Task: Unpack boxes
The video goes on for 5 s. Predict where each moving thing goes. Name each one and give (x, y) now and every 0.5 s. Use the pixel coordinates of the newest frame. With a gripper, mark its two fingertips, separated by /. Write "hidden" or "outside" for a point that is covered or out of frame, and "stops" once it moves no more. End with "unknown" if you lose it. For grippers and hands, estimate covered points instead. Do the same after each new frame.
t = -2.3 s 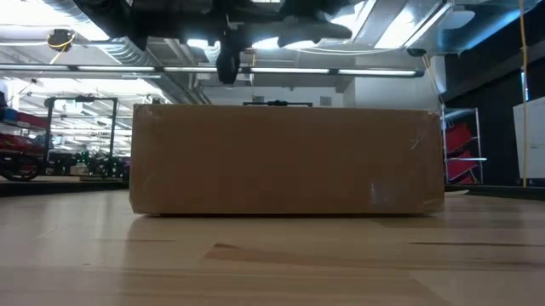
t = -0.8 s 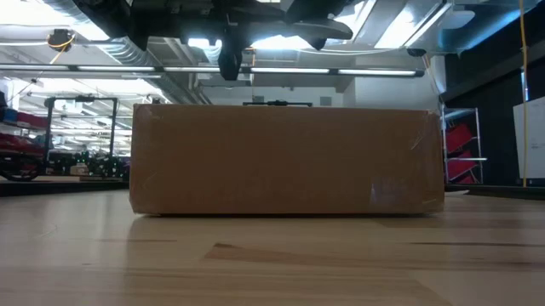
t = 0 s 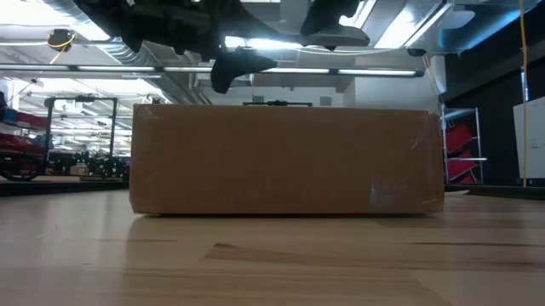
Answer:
gray utility knife: (313, 36) (325, 32) (336, 28) (344, 22) (345, 20) (351, 22) (324, 26) (289, 34) (271, 49) (268, 56) (253, 64)
left gripper: (278, 64)/(281, 37) (254, 73)/(254, 46) (231, 82)/(227, 56) (206, 97)/(200, 83) (216, 93)/(210, 83) (244, 102)/(238, 94) (235, 114)/(239, 108) (217, 123)/(234, 117) (209, 124)/(230, 117) stops
right gripper: (303, 35)/(330, 48) (314, 33)/(335, 42) (325, 30)/(341, 35) (332, 25)/(343, 29) (330, 24)/(342, 29) (336, 27)/(347, 30) (311, 31)/(322, 34) (280, 40)/(291, 41) (265, 55)/(274, 53) (264, 63)/(272, 60) (250, 71)/(258, 67)

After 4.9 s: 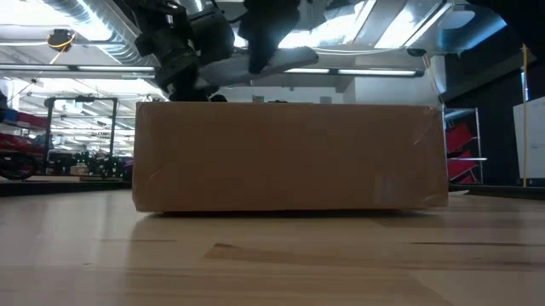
gray utility knife: (257, 66) (238, 54) (243, 77) (243, 83) (247, 86) (250, 87) (253, 87) stops
right gripper: (255, 73)/(262, 70) (232, 60)/(242, 59) (239, 84)/(247, 81) (237, 93)/(246, 88) (241, 97)/(249, 92) (244, 98)/(252, 93) (246, 99)/(254, 94) (248, 102)/(255, 97) stops

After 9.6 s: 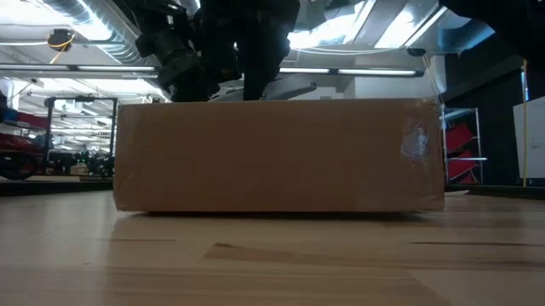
brown cardboard box: (280, 156) (280, 159) (280, 159) (279, 159) (277, 159) (276, 159) (276, 159) (265, 162) (268, 162) stops
left gripper: (211, 124)/(232, 116) (213, 122)/(233, 114) (202, 68)/(208, 61) (150, 67)/(182, 61) (98, 65)/(156, 61) (124, 68)/(175, 58) (171, 99)/(198, 81) (141, 144)/(181, 121) (146, 145)/(182, 122) (149, 145)/(182, 122) (152, 145)/(183, 122)
right gripper: (250, 105)/(257, 99) (250, 105)/(257, 99) (249, 105)/(256, 99) (247, 105)/(255, 99) (246, 105)/(254, 99) (245, 105)/(254, 99) (244, 105)/(253, 99) (240, 105)/(249, 100) (241, 106)/(250, 100) (243, 104)/(251, 98) (251, 93)/(260, 88)

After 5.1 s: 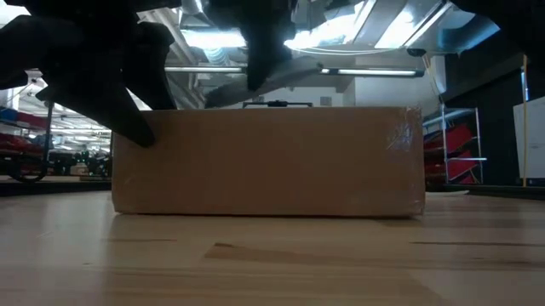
gray utility knife: (262, 82) (255, 78) (254, 80) (254, 88) (256, 89) (262, 90) (265, 91) (268, 92) (273, 93) (284, 94) (286, 94)
right gripper: (253, 91)/(261, 86) (242, 87)/(251, 82) (240, 88)/(250, 83) (239, 100)/(249, 94) (241, 102)/(250, 96) (246, 103)/(255, 97) (250, 104)/(259, 98) (254, 105)/(262, 99) (258, 106)/(267, 100) (268, 108)/(276, 102) (271, 108)/(278, 102)

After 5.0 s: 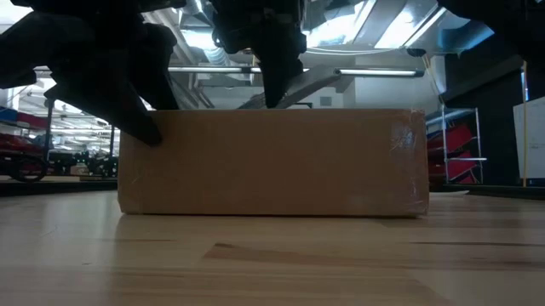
gray utility knife: (286, 94) (293, 92) (300, 91) (306, 90) stops
right gripper: (271, 108)/(278, 102) (278, 108)/(286, 102) (286, 109)/(293, 102) (292, 108)/(299, 101) stops

